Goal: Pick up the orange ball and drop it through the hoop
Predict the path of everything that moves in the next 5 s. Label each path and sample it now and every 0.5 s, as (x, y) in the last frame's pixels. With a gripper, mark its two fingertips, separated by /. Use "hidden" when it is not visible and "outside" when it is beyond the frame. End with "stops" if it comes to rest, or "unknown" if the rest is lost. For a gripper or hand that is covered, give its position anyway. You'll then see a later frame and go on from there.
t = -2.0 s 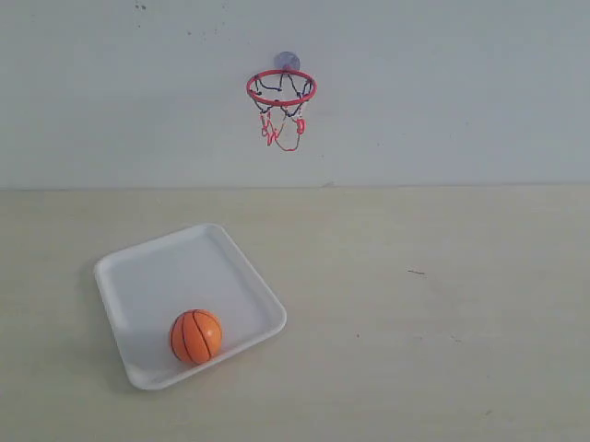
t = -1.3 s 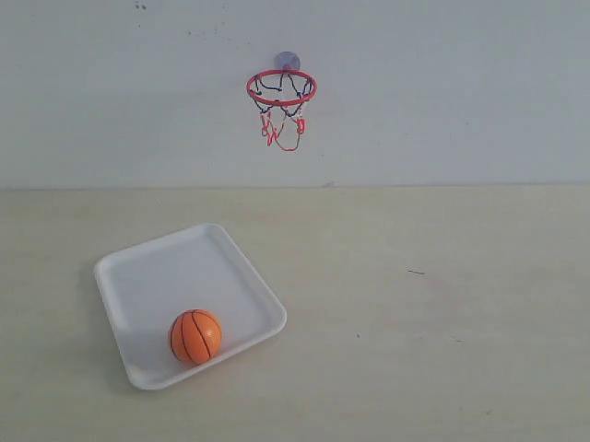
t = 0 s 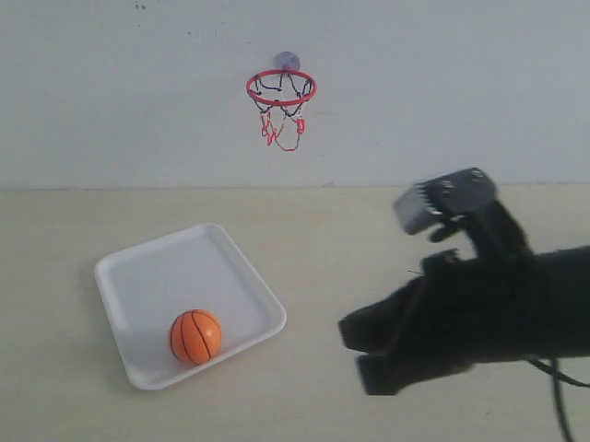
orange toy basketball: (195, 336) (195, 336) (195, 336) (195, 336) (194, 337) (191, 339) (187, 341) (182, 343) (188, 317) (206, 253) (317, 186)
robot's right gripper: (346, 331)/(346, 330) (147, 308)/(216, 278) (149, 312)/(222, 290) (147, 330)/(217, 309) (144, 332)/(215, 312) (155, 345)/(224, 325) (152, 348)/(222, 328) (165, 349)/(207, 339) (160, 334)/(202, 323) (149, 266)/(193, 248) (320, 187)/(356, 178)

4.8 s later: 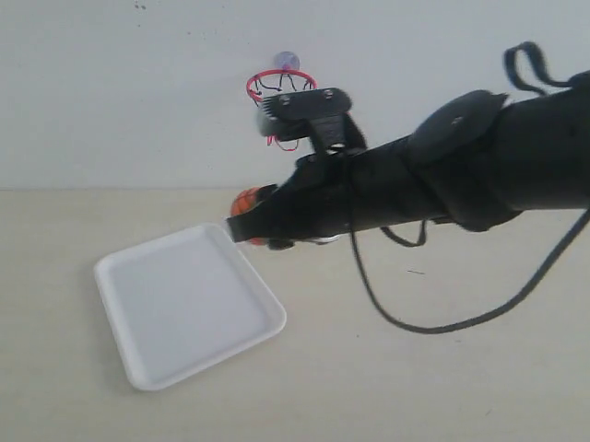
orange toy basketball: (256, 216) (407, 140) (330, 56) (292, 43) (293, 56) (294, 67) (278, 111) (242, 176) (219, 189) (204, 200) (212, 196)
robot's right gripper: (242, 225)/(282, 212) (395, 144)/(428, 138) (323, 67)/(347, 59) (287, 55)/(310, 45) (284, 63)/(309, 53) (287, 77)/(312, 66) (282, 78)/(333, 66) (280, 104)/(326, 74) (345, 170)/(378, 146) (496, 103)/(496, 104) (568, 102)/(568, 102)

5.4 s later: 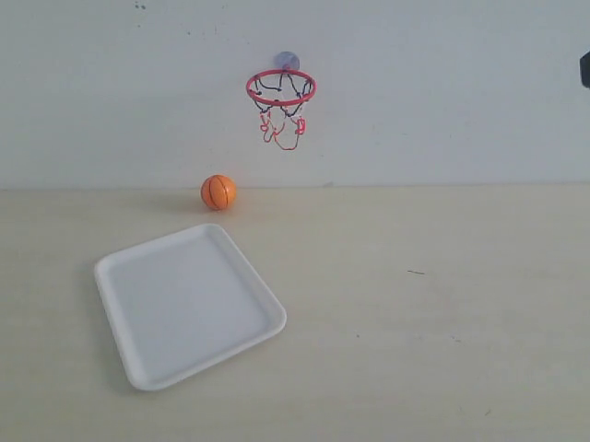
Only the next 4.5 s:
robot's right gripper: (587, 68)/(587, 68) outside outside outside outside outside stops

